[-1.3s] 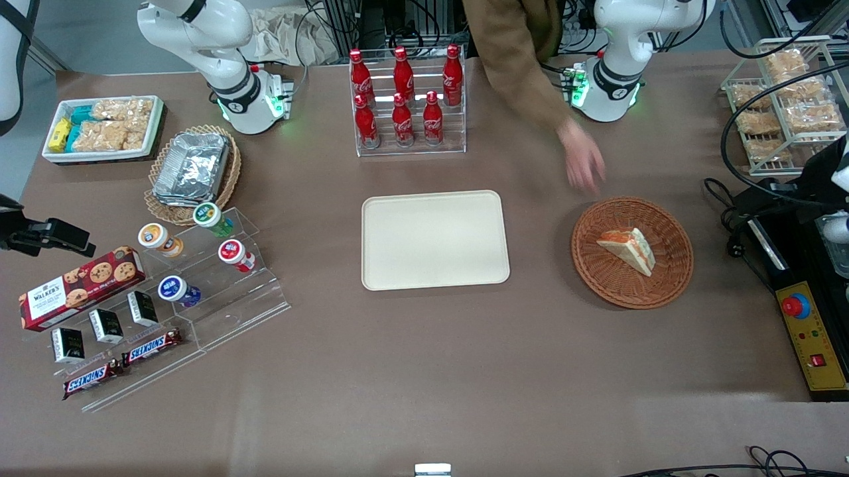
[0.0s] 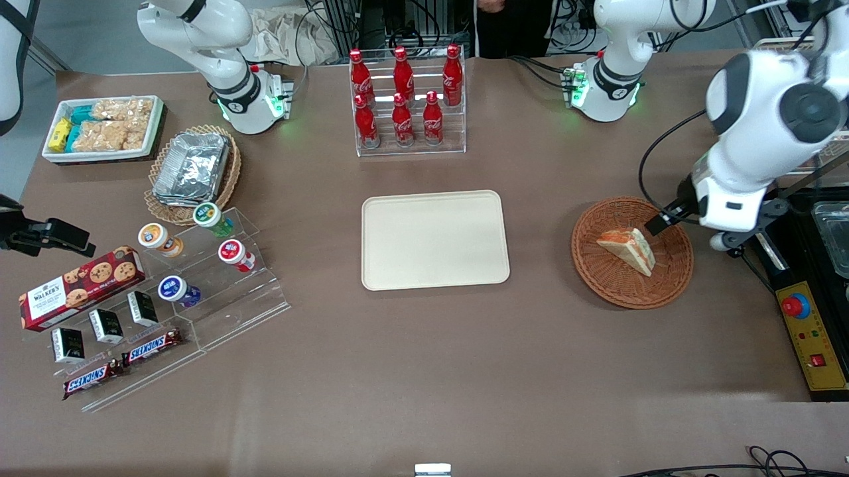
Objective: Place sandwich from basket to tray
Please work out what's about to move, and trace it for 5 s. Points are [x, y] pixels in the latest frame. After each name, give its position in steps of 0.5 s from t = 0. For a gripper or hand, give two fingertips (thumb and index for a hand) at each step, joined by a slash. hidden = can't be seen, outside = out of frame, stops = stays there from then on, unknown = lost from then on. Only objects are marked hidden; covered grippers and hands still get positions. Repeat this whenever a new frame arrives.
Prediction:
wrapped triangular sandwich: [629, 249] [629, 249] [633, 247] [645, 240] [658, 233] [608, 231] [551, 231] hidden hidden hidden [486, 248]
right robot gripper: [649, 229]/[659, 235] [631, 247]/[647, 242] [624, 256]/[644, 245] [638, 245]/[656, 235] [653, 234]/[669, 225] [602, 231]/[619, 228] [544, 229]/[561, 233] [489, 243]/[505, 244] [473, 248]/[489, 248] [474, 250]/[495, 250] [492, 257]/[518, 259]
person's hand: [501, 7]/[495, 12] [492, 12]/[484, 18] [488, 16]/[480, 23] [494, 17]/[486, 23] [500, 17]/[493, 23] [497, 19]/[490, 25] [494, 21]/[487, 28] [511, 22]/[504, 30] [527, 27]/[520, 36] [528, 25]/[520, 32] [524, 22]/[517, 29]

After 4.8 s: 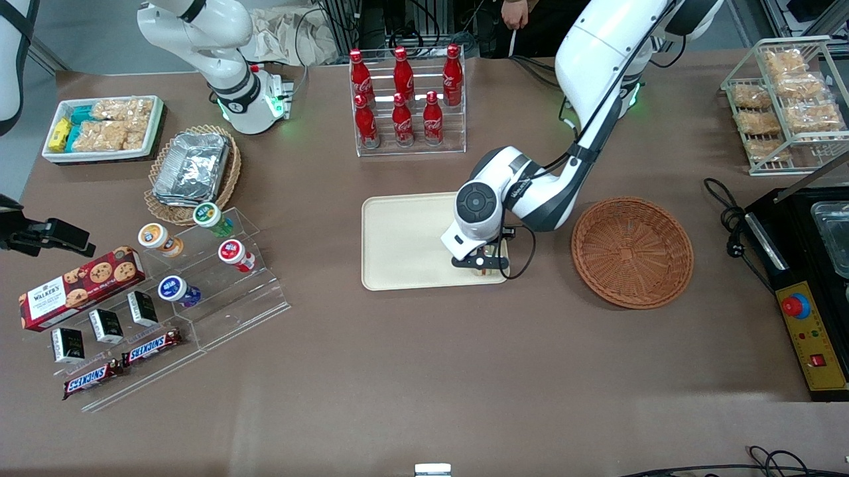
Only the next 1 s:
right robot gripper: [474, 252]/[499, 252] [517, 264]/[544, 269] [616, 256]/[628, 266]

